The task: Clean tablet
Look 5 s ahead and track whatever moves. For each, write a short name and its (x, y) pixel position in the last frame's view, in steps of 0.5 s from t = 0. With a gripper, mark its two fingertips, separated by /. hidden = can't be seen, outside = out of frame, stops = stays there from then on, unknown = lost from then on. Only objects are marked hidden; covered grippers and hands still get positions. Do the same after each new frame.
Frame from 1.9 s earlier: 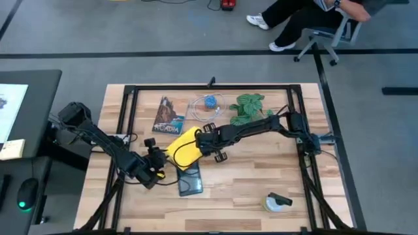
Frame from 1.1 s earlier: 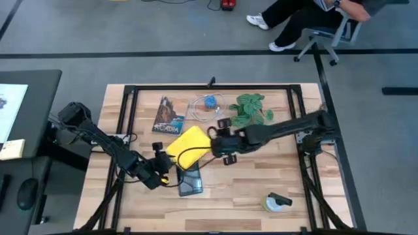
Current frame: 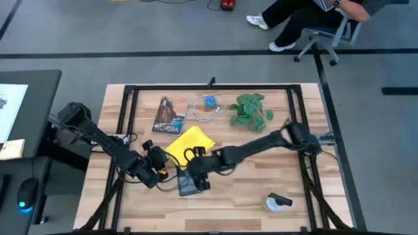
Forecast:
tablet with teal case: (189, 177) (208, 174) (238, 159) stops
yellow cloth: (189, 148) (189, 148) (190, 148) (189, 152) (191, 153) (199, 170) (198, 173) (197, 176) stops
left gripper: (167, 159)/(168, 161) (169, 159)/(171, 163) (176, 150)/(178, 153) (175, 158)/(177, 161) (176, 153)/(178, 156) (186, 166)/(187, 170) (202, 163)/(203, 167) (218, 160)/(219, 164) (234, 157)/(234, 161) stops
right gripper: (184, 172)/(185, 176) (195, 168)/(198, 178) (203, 161)/(206, 180) (217, 162)/(218, 181) (223, 154)/(227, 174) (227, 157)/(232, 174) (233, 156)/(238, 172) (239, 155)/(244, 171) (242, 155)/(249, 170) (241, 145)/(248, 170) (242, 144)/(249, 169)

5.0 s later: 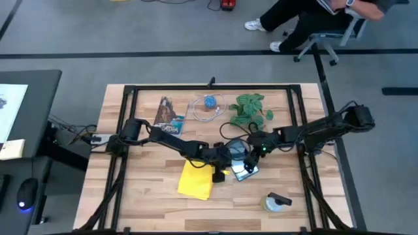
tablet with teal case: (240, 159) (239, 159) (238, 158) (238, 156) (238, 147) (242, 143) (233, 157) (228, 159) (229, 155) (218, 151) (215, 151)
left gripper: (234, 157)/(234, 161) (235, 157)/(235, 161) (235, 157)/(235, 161) (234, 157)/(234, 161) (226, 155)/(226, 159) (223, 164)/(223, 166) (225, 155)/(224, 170) (228, 161)/(228, 165) (225, 158)/(225, 160) (210, 154)/(211, 156) (207, 155)/(208, 157)
right gripper: (242, 144)/(249, 169) (242, 145)/(248, 165) (243, 146)/(247, 161) (243, 147)/(246, 156) (240, 144)/(240, 147) (248, 145)/(248, 148) (238, 158)/(238, 161) (234, 161)/(234, 163) (245, 147)/(240, 157) (257, 166)/(257, 170) (262, 190)/(265, 203)

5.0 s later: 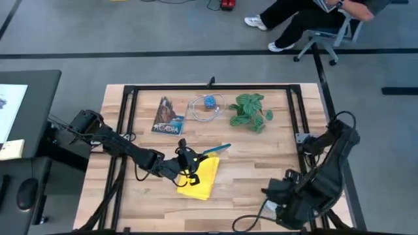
tablet with teal case: (215, 151) (215, 151) (214, 150) (213, 150) (212, 151) (210, 155) (208, 159) (207, 154) (205, 149) stops
yellow cloth: (199, 176) (199, 176) (199, 176) (199, 176) (199, 176) (199, 176) (199, 173) (201, 168) (202, 163) (203, 159) (203, 159)
spray bottle with black nozzle: (276, 202) (268, 197) (254, 185) (245, 177) (243, 177) (240, 178) (238, 177) stops
left gripper: (207, 155)/(208, 157) (207, 155)/(207, 157) (206, 154)/(207, 156) (205, 155)/(206, 157) (204, 155)/(204, 157) (201, 159)/(202, 161) (198, 163)/(199, 165) (198, 158)/(199, 160) (198, 154)/(199, 156) stops
right gripper: (262, 190)/(265, 203) (250, 181)/(261, 196) (238, 152)/(246, 177) (230, 138)/(237, 166) (228, 141)/(234, 166) (230, 143)/(232, 166) (238, 150)/(235, 168) (248, 161)/(246, 176) (259, 173)/(256, 184) (279, 179)/(274, 191) (261, 164)/(259, 177)

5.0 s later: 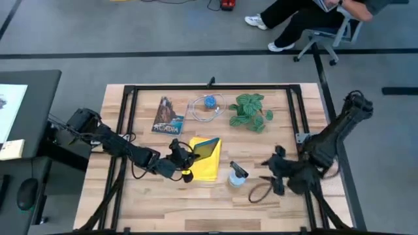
tablet with teal case: (205, 149) (205, 149) (206, 144) (207, 145) (208, 147) (208, 144) (208, 140) (210, 142) (213, 144) stops
left gripper: (200, 155)/(201, 157) (200, 155)/(201, 157) (201, 150)/(202, 152) (202, 150)/(203, 152) (203, 152)/(204, 154) (205, 149)/(206, 151) (206, 147)/(206, 149) (208, 147)/(208, 149) (210, 148)/(210, 150) stops
right gripper: (261, 164)/(259, 177) (244, 161)/(249, 176) (236, 158)/(242, 177) (230, 158)/(234, 178) (228, 158)/(231, 179) (222, 159)/(226, 177) (220, 162)/(228, 175) (221, 164)/(227, 180) (221, 165)/(224, 186) (221, 167)/(224, 185) (222, 170)/(224, 184)

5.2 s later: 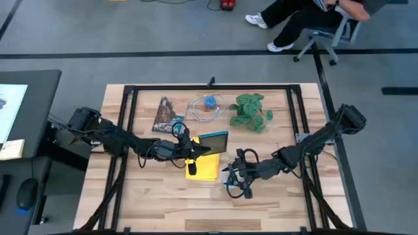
tablet with teal case: (214, 144) (214, 146) (211, 149) (201, 151) (199, 151) (199, 152) (199, 154) (201, 155) stops
spray bottle with black nozzle: (231, 177) (232, 176) (235, 175) (257, 164) (261, 164) (265, 163) (266, 163) hidden (265, 163) stops
left gripper: (211, 148)/(211, 150) (210, 149)/(210, 151) (205, 153)/(206, 155) (195, 155)/(196, 157) (195, 155)/(195, 157) (196, 156)/(197, 158) (198, 158)/(198, 160) (196, 158)/(197, 160) stops
right gripper: (222, 170)/(225, 183) (225, 166)/(227, 182) (234, 167)/(234, 179) (256, 157)/(255, 168) (259, 152)/(258, 166) (265, 147)/(263, 159) (257, 145)/(251, 160) (231, 152)/(229, 166) (212, 153)/(211, 164) (208, 149)/(208, 152) (212, 151)/(212, 154)

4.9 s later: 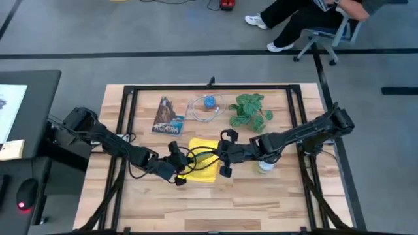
tablet with teal case: (201, 157) (204, 156) (205, 152) (205, 150) (203, 149) (201, 150) (201, 152) (202, 156) (201, 162) (191, 152) (185, 146)
yellow cloth: (202, 160) (198, 162) (197, 162) (197, 162) (197, 162) (198, 162) (198, 162) (199, 162) (199, 169) stops
left gripper: (194, 160)/(195, 162) (196, 157)/(197, 159) (198, 154)/(198, 155) (197, 151)/(198, 153) (195, 151)/(196, 153) (194, 153)/(194, 155) (193, 157)/(194, 159) (193, 159)/(194, 163) (193, 165)/(194, 168) (183, 155)/(184, 157) (178, 151)/(179, 153)
right gripper: (212, 151)/(212, 153) (215, 154)/(215, 157) (217, 156)/(217, 160) (216, 159)/(216, 161) (216, 161)/(216, 164) (216, 162)/(216, 164) (216, 162)/(216, 164) (216, 162)/(216, 164) (216, 162)/(216, 164) (215, 163)/(215, 166) (207, 172)/(207, 174)

